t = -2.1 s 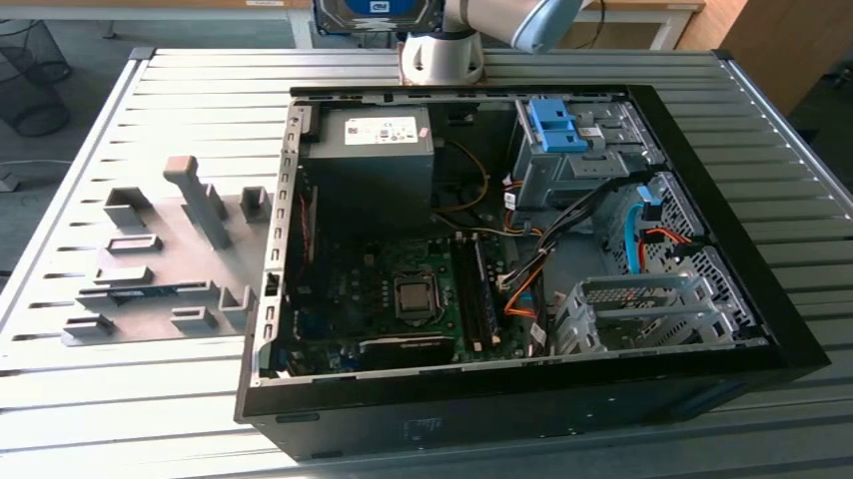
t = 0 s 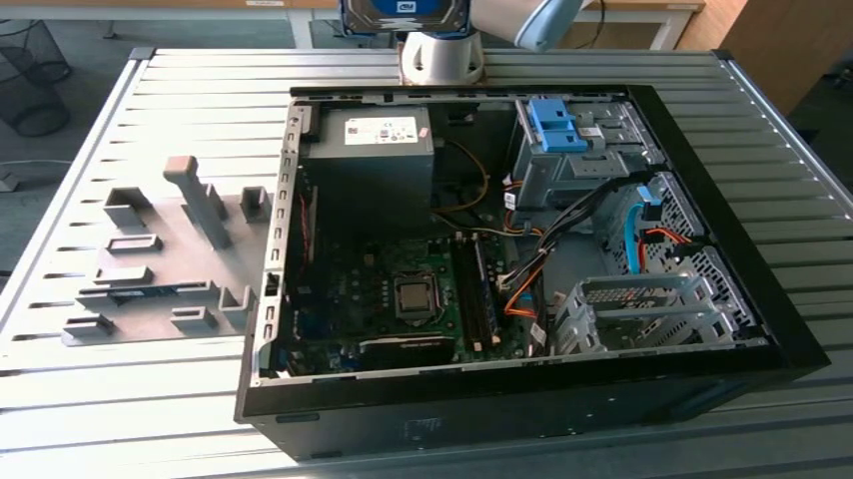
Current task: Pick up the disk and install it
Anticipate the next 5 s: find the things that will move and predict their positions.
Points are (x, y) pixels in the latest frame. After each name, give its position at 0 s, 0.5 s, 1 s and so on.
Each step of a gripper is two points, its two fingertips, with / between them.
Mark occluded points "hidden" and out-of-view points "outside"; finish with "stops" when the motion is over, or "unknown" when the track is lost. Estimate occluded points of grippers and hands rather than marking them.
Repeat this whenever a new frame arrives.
hard disk in blue caddy: (405, 11) (413, 11) (421, 11) (428, 11) (436, 11) (444, 11) (453, 11) (463, 11) (476, 11) (496, 11) (518, 11)

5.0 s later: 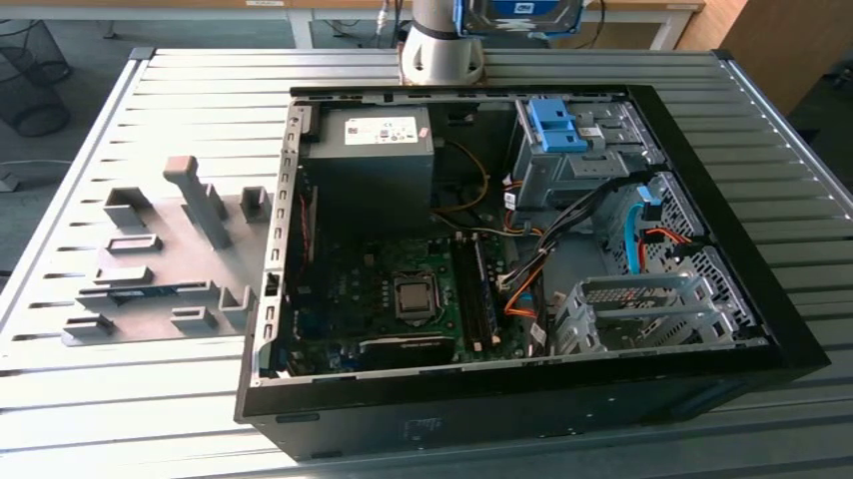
hard disk in blue caddy: (518, 11) (535, 11) (542, 13) (548, 16) (549, 20) (536, 22) (535, 26) stops

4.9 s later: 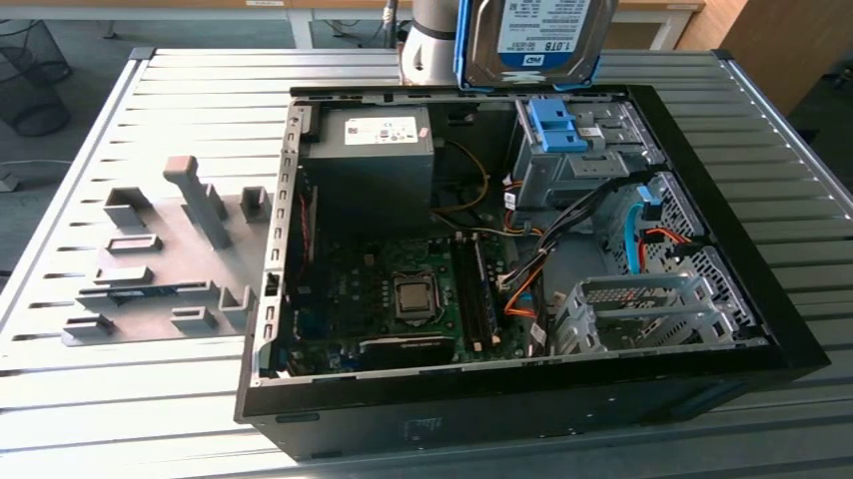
hard disk in blue caddy: (537, 29) (540, 33) (544, 37) (547, 40) (550, 44) (554, 49) (557, 54) (560, 58) (565, 65) (571, 75) (577, 85)
gripper: outside outside outside outside outside outside outside outside outside/(528, 2) outside/(530, 22) (523, 12)/(534, 40)

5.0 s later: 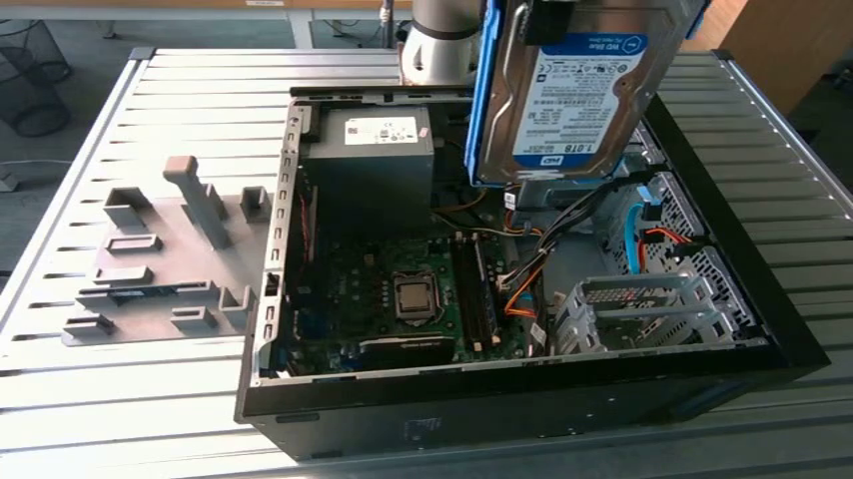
hard disk in blue caddy: (577, 85) (585, 99) (593, 110) (602, 119) (614, 128) (625, 143) (635, 162) (645, 175) (654, 179) (664, 184) (673, 188)
gripper: (523, 12)/(534, 40) (526, 29)/(537, 59) (530, 48)/(541, 79) (544, 58)/(557, 89) (556, 66)/(569, 98) (560, 87)/(574, 121) (569, 107)/(583, 142) (586, 119)/(601, 155) (612, 126)/(629, 161) (629, 134)/(646, 169) (633, 139)/(651, 174)

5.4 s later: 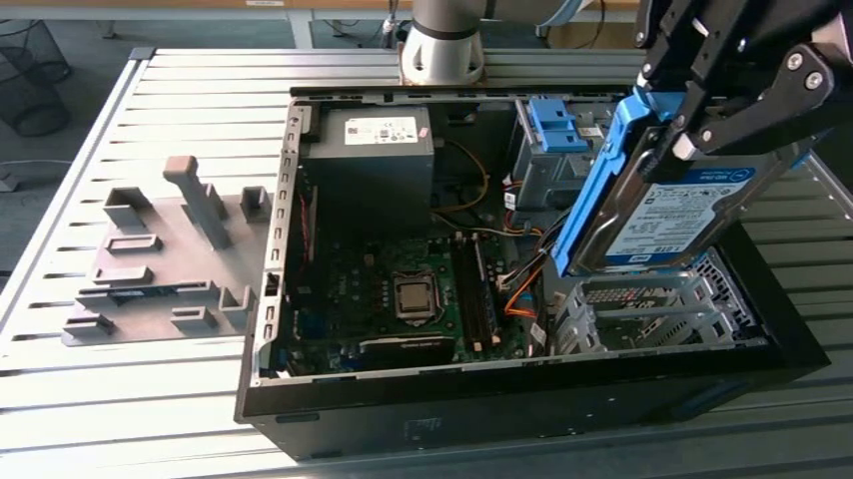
hard disk in blue caddy: (681, 192) (686, 196) (691, 200) (697, 205) (700, 210) (701, 215) (702, 220) (700, 225) (698, 230) (695, 233) (693, 237)
gripper: (635, 140)/(652, 174) (649, 144)/(667, 178) (660, 151)/(678, 185) (663, 156)/(681, 190) (663, 157)/(682, 191) (669, 163)/(687, 196) (671, 171)/(689, 204) (673, 178)/(691, 211) (671, 182)/(688, 214) (668, 186)/(685, 219) (665, 190)/(681, 223)

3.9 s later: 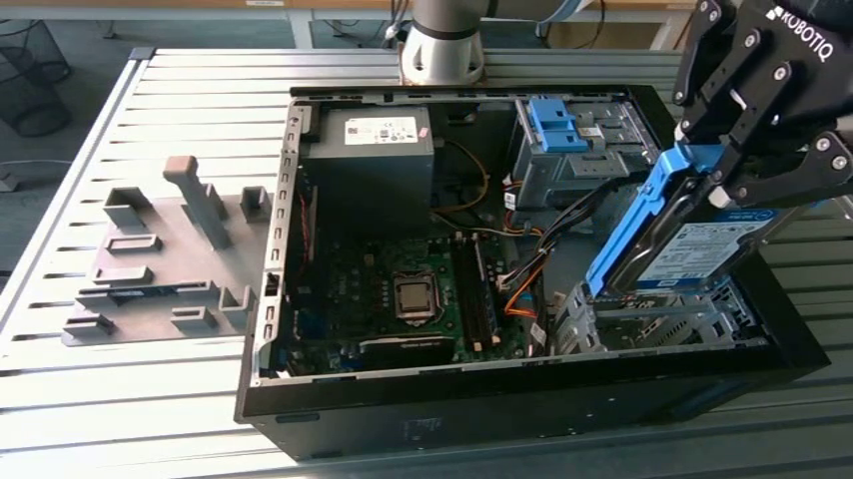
hard disk in blue caddy: (698, 229) (696, 232) (694, 236) (691, 240) (689, 243) (686, 247) (683, 250) (680, 254) (677, 257) stops
gripper: (672, 181)/(689, 214) (669, 185)/(685, 218) (666, 189)/(682, 222) (664, 193)/(680, 226) (664, 196)/(680, 228) (662, 198)/(678, 231) (661, 201)/(676, 234) (658, 206)/(673, 238) (654, 212)/(669, 244) stops

